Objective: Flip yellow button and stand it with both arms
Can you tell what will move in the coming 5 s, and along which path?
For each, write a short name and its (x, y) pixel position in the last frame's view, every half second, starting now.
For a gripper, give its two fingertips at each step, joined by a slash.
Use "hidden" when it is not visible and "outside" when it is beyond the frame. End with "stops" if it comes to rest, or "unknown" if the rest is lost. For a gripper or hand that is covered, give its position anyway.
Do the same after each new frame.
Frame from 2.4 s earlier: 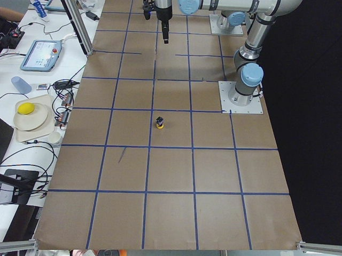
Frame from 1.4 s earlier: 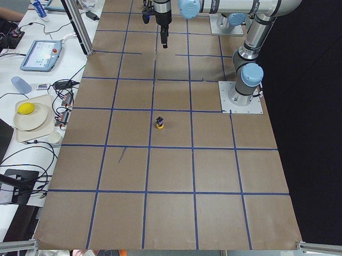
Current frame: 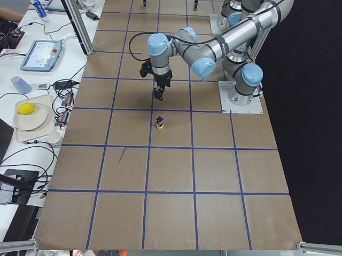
robot's left gripper: (162, 99)/(168, 87) (163, 107)/(171, 95) (162, 112)/(170, 100) (163, 114)/(171, 103) (155, 124)/(165, 114) (156, 126)/(166, 116) (156, 125)/(165, 116) (158, 124)/(164, 118) (157, 119)/(161, 115) (163, 100)/(166, 95) (170, 73)/(171, 66)

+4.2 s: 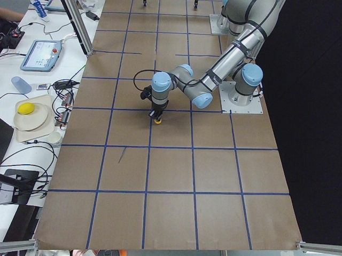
robot's left gripper: (158, 115)/(162, 110) (166, 91)/(168, 85) (171, 62)/(171, 56) (170, 34)/(171, 27) (173, 17)/(173, 10) (172, 7)/(172, 1) (171, 4)/outside (172, 0)/outside outside outside (173, 1)/outside

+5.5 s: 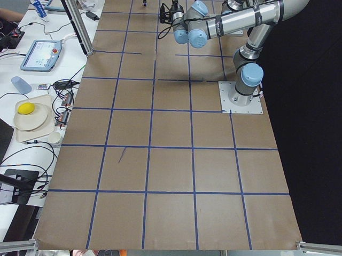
robot's left gripper: (172, 4)/outside (173, 19)/(173, 2) (172, 43)/(172, 27) (167, 61)/(167, 47) (161, 60)/(162, 49) (160, 55)/(159, 44) (160, 50)/(159, 39) (159, 48)/(158, 37) (158, 47)/(156, 36) stops
robot's right gripper: outside outside outside (187, 2)/(184, 1) (188, 2)/(183, 2) (186, 1)/(181, 1) outside outside outside outside outside

